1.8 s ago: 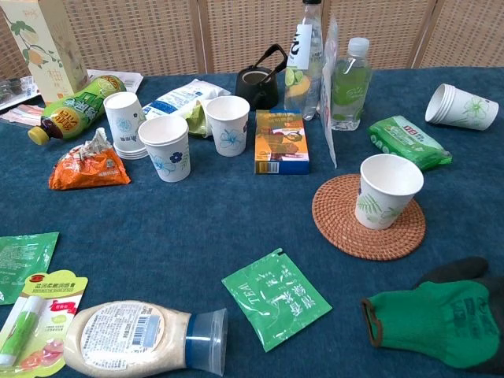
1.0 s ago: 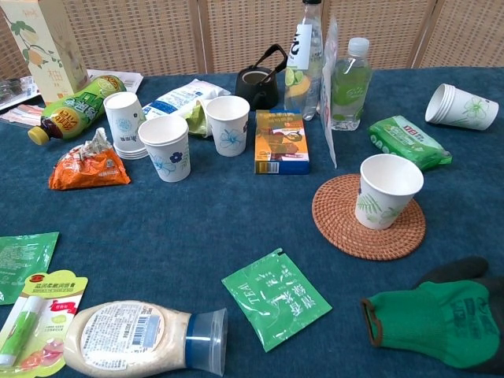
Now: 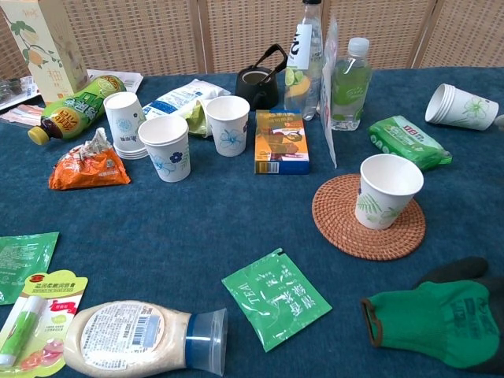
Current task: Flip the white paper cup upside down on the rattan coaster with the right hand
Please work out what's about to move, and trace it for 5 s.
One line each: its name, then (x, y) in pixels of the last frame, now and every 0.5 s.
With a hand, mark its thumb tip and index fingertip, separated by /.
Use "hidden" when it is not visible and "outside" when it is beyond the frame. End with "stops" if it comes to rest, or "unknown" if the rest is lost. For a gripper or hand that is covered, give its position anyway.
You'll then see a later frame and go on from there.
white paper cup: (387, 191) (387, 191) (387, 191) (387, 191) (387, 191) (389, 190) (396, 184) (418, 171) (428, 171) (392, 206) (390, 210)
right robot hand: (502, 219)/(495, 123) (459, 219)/(441, 128) (442, 217)/(425, 145) (424, 214)/(410, 159) (409, 209)/(399, 159) (406, 200)/(398, 160) (412, 191)/(403, 155) (436, 182)/(423, 143) (446, 187)/(430, 148) (416, 217)/(387, 160) (413, 219)/(376, 141)

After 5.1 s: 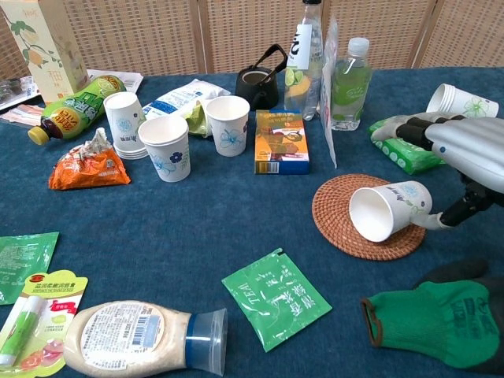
white paper cup: (390, 210) (391, 211) (394, 208) (408, 179) (416, 161) (408, 156) (397, 156) (386, 170) (379, 183) (375, 201) (373, 200)
right robot hand: (412, 219)/(373, 137) (421, 226)/(381, 166) (420, 220)/(395, 180) (434, 191)/(412, 153) (440, 169)/(416, 133) (435, 160)/(405, 127) (424, 159)/(393, 127) (411, 172)/(375, 142) (405, 181)/(359, 144) (418, 181)/(349, 140) (440, 161)/(369, 119)

